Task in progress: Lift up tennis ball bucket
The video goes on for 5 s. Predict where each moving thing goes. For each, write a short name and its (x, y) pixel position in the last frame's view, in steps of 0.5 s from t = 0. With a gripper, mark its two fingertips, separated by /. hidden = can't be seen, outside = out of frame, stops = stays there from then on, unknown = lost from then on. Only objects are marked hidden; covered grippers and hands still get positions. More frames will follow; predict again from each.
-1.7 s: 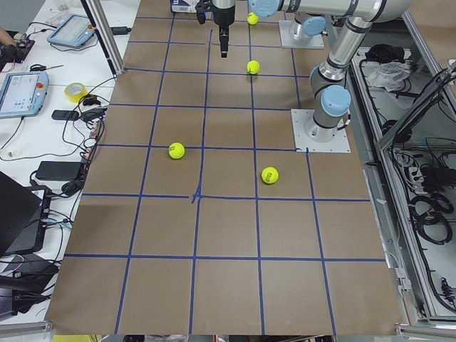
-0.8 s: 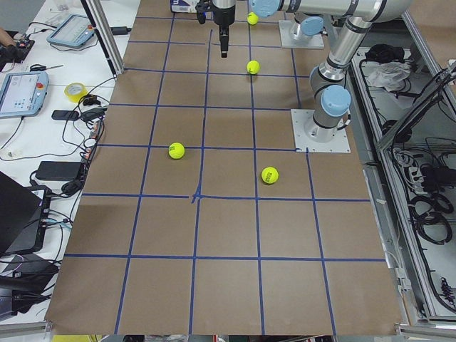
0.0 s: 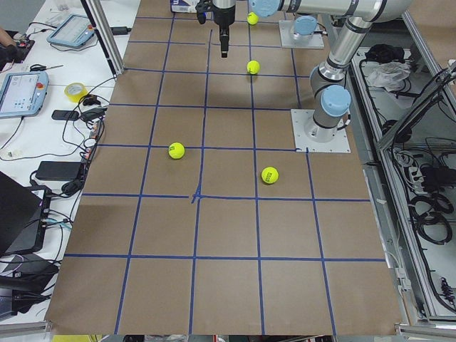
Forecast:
white and blue tennis ball can: (187, 6) (187, 6) (187, 6) (187, 6) (187, 6) (185, 6) (182, 5) (180, 5) (178, 12) (179, 28) (179, 44)
robot's left gripper: (224, 58)/(224, 44) (224, 58)/(224, 44) (224, 58)/(224, 44) (224, 58)/(224, 44) (224, 58)/(224, 44) (224, 58)/(224, 44) (224, 58)/(224, 44) (224, 58)/(224, 44) (223, 61)/(222, 46) (222, 65)/(221, 50) (221, 67)/(220, 52)
robot's right gripper: outside outside (187, 3)/outside (187, 9)/(189, 1) (188, 13)/(189, 5) (188, 12)/(189, 7) (187, 8)/(188, 3) (183, 6)/(183, 0) (181, 16)/(178, 9) (182, 37)/(175, 30) (187, 51)/(176, 45)

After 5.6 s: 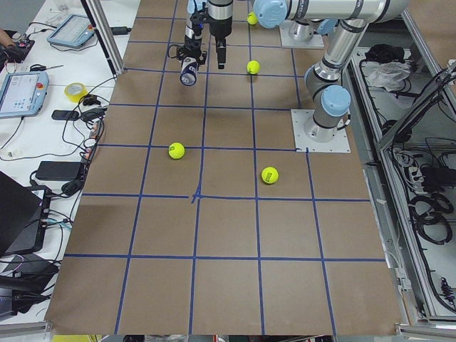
white and blue tennis ball can: (190, 69) (196, 80) (199, 85) (199, 86) (200, 87) (200, 86) (200, 86) (200, 86) (200, 86) hidden hidden
robot's left gripper: (221, 69)/(219, 54) (221, 71)/(219, 56) (221, 71)/(220, 56) (221, 71)/(220, 56) (221, 71)/(220, 55) (219, 72)/(218, 55) (214, 78)/(214, 59) (209, 85)/(209, 66) (202, 90)/(202, 70) (199, 97)/(197, 78) (198, 101)/(195, 82)
robot's right gripper: (197, 71)/(184, 68) (203, 82)/(189, 81) (205, 85)/(191, 84) (207, 88)/(192, 86) (207, 86)/(190, 83) (198, 69)/(182, 65) (196, 42)/(179, 37) (200, 10)/(185, 4) outside outside outside

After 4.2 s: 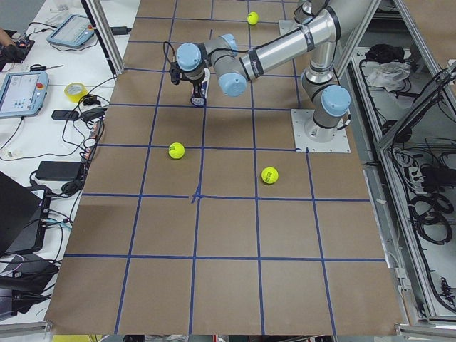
white and blue tennis ball can: (200, 86) hidden hidden hidden hidden hidden hidden (191, 76) (188, 74) (185, 74) (182, 76)
robot's left gripper: (200, 93)/(200, 74) (199, 99)/(197, 80) (197, 100)/(194, 82) (198, 98)/(195, 80) (198, 99)/(196, 83) (197, 93)/(196, 89) (191, 83)/(191, 83) (186, 71)/(186, 71) (184, 66)/(184, 66) (180, 63)/(180, 63) (173, 64)/(173, 64)

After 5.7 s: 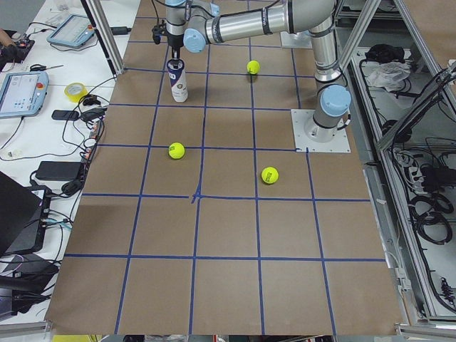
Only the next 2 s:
robot's left gripper: (176, 68)/(176, 67) (177, 69)/(177, 60) (181, 61)/(182, 48) (185, 56)/(187, 42) (196, 63)/(197, 48)

